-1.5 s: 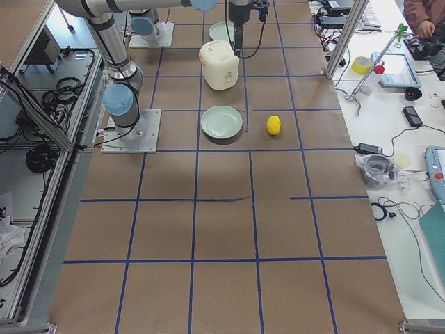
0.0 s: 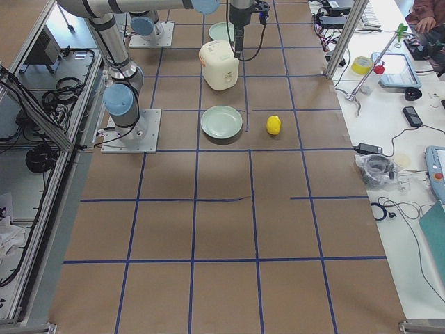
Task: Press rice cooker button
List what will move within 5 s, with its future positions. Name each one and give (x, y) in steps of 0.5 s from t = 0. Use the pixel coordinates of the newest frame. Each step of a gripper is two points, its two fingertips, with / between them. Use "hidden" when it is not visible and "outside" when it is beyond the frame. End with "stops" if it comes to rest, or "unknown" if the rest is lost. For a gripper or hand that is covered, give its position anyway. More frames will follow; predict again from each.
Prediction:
black robot gripper: (236, 57)/(238, 57) (235, 57)/(237, 57) (233, 51)/(235, 51) (231, 45)/(233, 45) (228, 49)/(230, 49) (225, 53)/(227, 53) (224, 55)/(226, 55) (224, 56)/(226, 56) (224, 57)/(226, 57) (224, 58)/(226, 58) (227, 51)/(229, 51)

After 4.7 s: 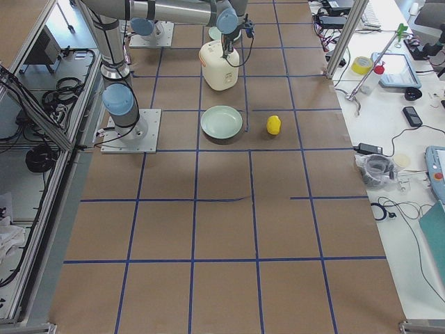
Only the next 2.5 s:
cream rice cooker lid: (218, 51) (215, 42) (213, 32) (212, 28) stops
black robot gripper: (224, 58)/(226, 58) (229, 47)/(232, 47) (235, 36)/(237, 36) (240, 39)/(243, 39) (245, 52)/(247, 52) (245, 52)/(247, 52)

